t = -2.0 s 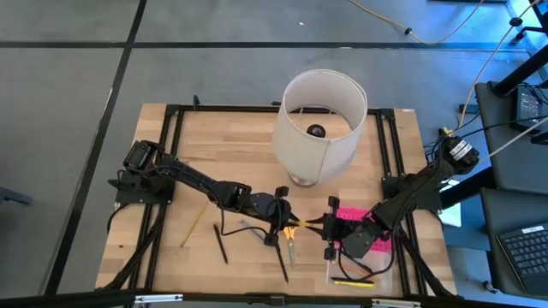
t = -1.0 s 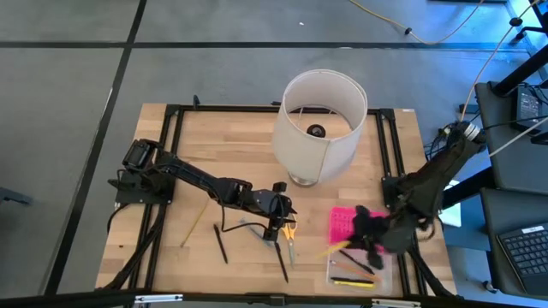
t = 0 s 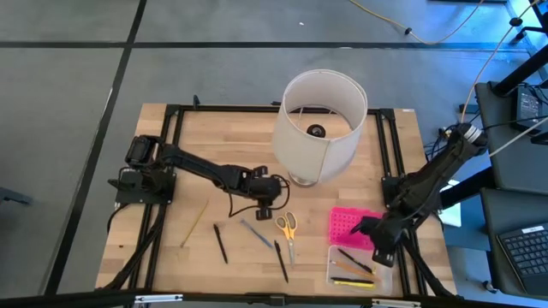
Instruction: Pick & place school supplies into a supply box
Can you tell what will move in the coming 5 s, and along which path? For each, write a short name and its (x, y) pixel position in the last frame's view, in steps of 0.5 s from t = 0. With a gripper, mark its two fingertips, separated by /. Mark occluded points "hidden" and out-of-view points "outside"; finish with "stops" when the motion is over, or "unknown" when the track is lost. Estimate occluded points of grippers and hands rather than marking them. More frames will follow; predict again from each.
yellow utility knife: (378, 264) (359, 263) (355, 266) (352, 269) stops
blue pen: (256, 233) (256, 233) (256, 233) (256, 233) (256, 233) hidden (268, 228) (281, 228) (291, 228) (295, 228) (298, 229)
robot's left gripper: (274, 193)/(275, 199) (248, 186)/(250, 189) (258, 189)/(259, 194) (266, 214)/(265, 219) (267, 233)/(264, 241) (268, 237)/(265, 244) (268, 239)/(267, 240) (292, 231)/(291, 232) (300, 230)/(300, 231) (304, 229)/(304, 230) (306, 229)/(306, 230)
robot's right gripper: (380, 255)/(380, 254) (372, 253)/(372, 251) (369, 252)/(369, 250) (363, 247)/(363, 245) (357, 240)/(357, 238) (358, 242)/(358, 240) (338, 237)/(338, 235) (317, 222)/(317, 220) (314, 236)/(314, 232) (310, 242)/(309, 229) (309, 241)/(308, 232)

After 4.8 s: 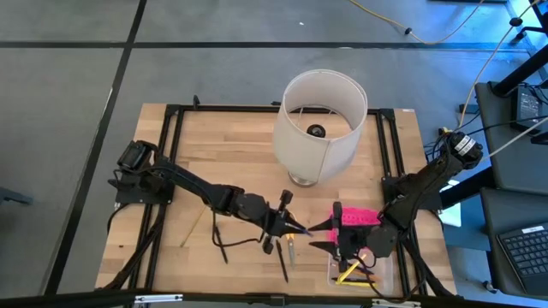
blue pen: (297, 228) (298, 229) (300, 229) (301, 229) (304, 230) (325, 244) (355, 268) hidden hidden hidden (350, 263)
robot's left gripper: (305, 229)/(305, 230) (306, 231)/(306, 232) (307, 227)/(306, 230) (307, 225)/(305, 230) (307, 223)/(304, 232) (290, 215)/(286, 225) (287, 215)/(284, 225) (284, 214)/(281, 224) (283, 222)/(280, 231) (280, 236)/(277, 244) (284, 239)/(281, 247)
robot's right gripper: (309, 243)/(308, 231) (307, 238)/(307, 234) (307, 236)/(307, 235) (307, 236)/(307, 235) (307, 236)/(307, 235) (320, 237)/(320, 235) (353, 262)/(352, 261) (355, 256)/(355, 255) (352, 258)/(352, 255) (354, 262)/(354, 259) (360, 267)/(360, 264)

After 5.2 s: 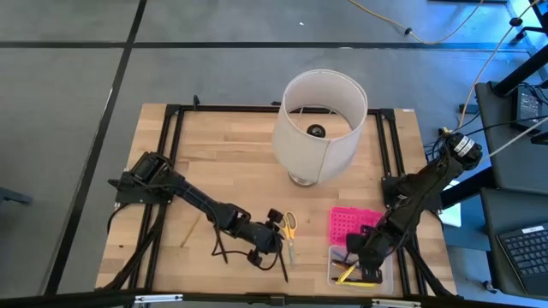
yellow utility knife: (349, 270) (349, 270) (349, 270) (349, 270) (349, 270) (350, 271) (351, 277) (352, 281) stops
robot's left gripper: (285, 240)/(282, 246) (285, 240)/(282, 246) (285, 240)/(282, 246) (285, 239)/(282, 245) (285, 238)/(282, 244) (285, 237)/(283, 244) (285, 237)/(283, 244) (285, 238)/(283, 244) (283, 249)/(279, 254) (284, 253)/(279, 257) (279, 252)/(277, 254)
robot's right gripper: (360, 267)/(360, 264) (356, 278)/(356, 275) (355, 276)/(356, 273) (357, 274)/(358, 270) (362, 267)/(363, 263) (356, 257)/(356, 254) (360, 269)/(361, 266) (358, 275)/(358, 272) (358, 269)/(359, 266) stops

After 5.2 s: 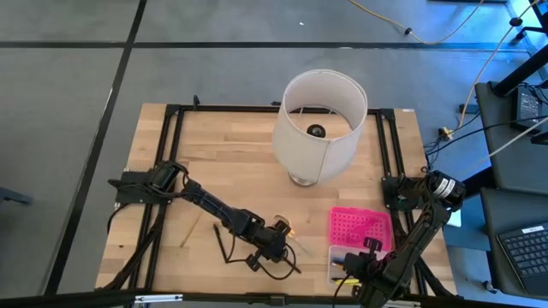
black pen: (285, 259) (291, 260) (297, 250) (301, 244) (303, 243) (304, 247) (312, 252) (328, 260) (344, 264) (354, 261) (356, 258)
robot's left gripper: (279, 254)/(278, 254) (286, 256)/(285, 257) (297, 248)/(297, 250) (294, 239)/(294, 240) (296, 242)/(296, 243) (298, 246)/(298, 248) (299, 245)/(298, 248) (283, 234)/(282, 241) (252, 225)/(253, 233) (221, 216)/(225, 221) (198, 224)/(201, 227)
robot's right gripper: (356, 266)/(357, 263) (343, 259)/(344, 256) (333, 254)/(334, 251) (319, 264)/(319, 252) (310, 255)/(310, 242) (312, 254)/(312, 248) (312, 252)/(312, 250) (325, 256)/(325, 254) (355, 273)/(356, 271) (365, 264)/(366, 262) (364, 264)/(366, 259)

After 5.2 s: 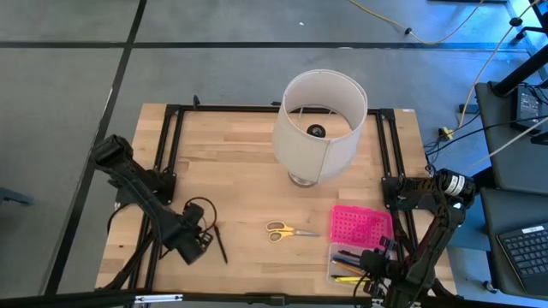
yellow wooden pencil: (194, 224) (194, 224) (194, 224) (194, 224) (194, 224) (194, 224) (194, 224) (196, 225) (198, 227) (211, 231) (239, 239)
robot's left gripper: (192, 229)/(195, 231) (189, 233)/(194, 236) (189, 242)/(199, 249) (178, 247)/(189, 252) (178, 243)/(188, 249) (181, 243)/(188, 247) (184, 244)/(187, 246) (186, 245)/(187, 246) (188, 249)/(188, 249) (197, 251)/(198, 251) (214, 251)/(214, 252)

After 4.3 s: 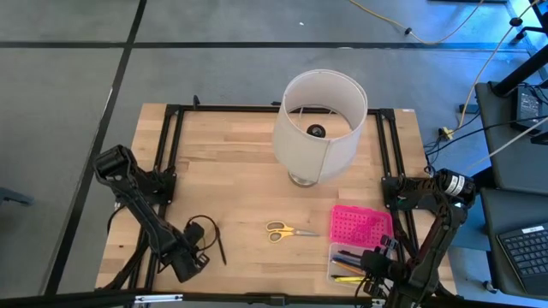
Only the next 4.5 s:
yellow wooden pencil: (200, 228) (228, 236) (256, 244) (277, 251) (286, 256) (296, 262) (296, 263) (298, 272) (305, 278) (321, 273)
robot's left gripper: (192, 251)/(193, 252) (202, 251)/(202, 251) (251, 253)/(251, 254) (276, 255)/(276, 256) (292, 259)/(292, 260) (297, 260)/(297, 261) (297, 261)/(297, 262) (295, 265)/(295, 266) (294, 261)/(293, 264) (277, 247)/(276, 253)
robot's right gripper: (363, 263)/(366, 255) (361, 262)/(364, 253) (350, 258)/(354, 250) (329, 251)/(332, 241) (317, 252)/(323, 240) (308, 269)/(312, 255) (296, 276)/(297, 262) (296, 273)/(296, 270) (296, 274)/(296, 273) (307, 276)/(307, 275)

